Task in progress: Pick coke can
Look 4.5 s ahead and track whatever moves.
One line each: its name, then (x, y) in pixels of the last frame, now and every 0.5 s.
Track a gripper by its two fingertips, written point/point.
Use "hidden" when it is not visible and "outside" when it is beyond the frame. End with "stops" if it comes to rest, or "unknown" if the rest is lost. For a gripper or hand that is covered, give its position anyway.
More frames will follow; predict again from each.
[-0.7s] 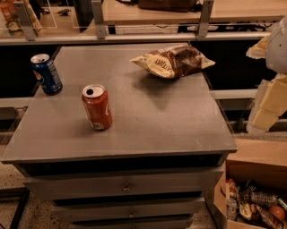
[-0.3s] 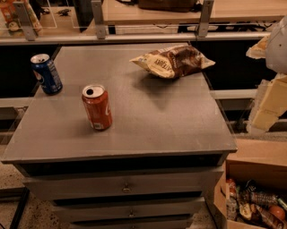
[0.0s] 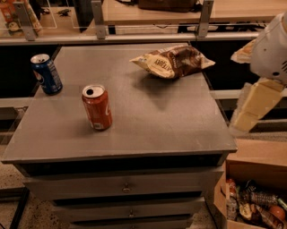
red coke can: (97, 108) (97, 108) (97, 108) (97, 108) (97, 108) (97, 108) (97, 108) (96, 105) (95, 103) (94, 102)
robot gripper: (235, 132)/(232, 58) (180, 134)/(182, 70) (132, 134)/(140, 76) (100, 130)/(112, 74) (89, 128)/(101, 73) (88, 126)/(100, 72) (87, 125)/(99, 72) (86, 118)/(98, 74) (84, 110)/(96, 77) (83, 105)/(95, 79)

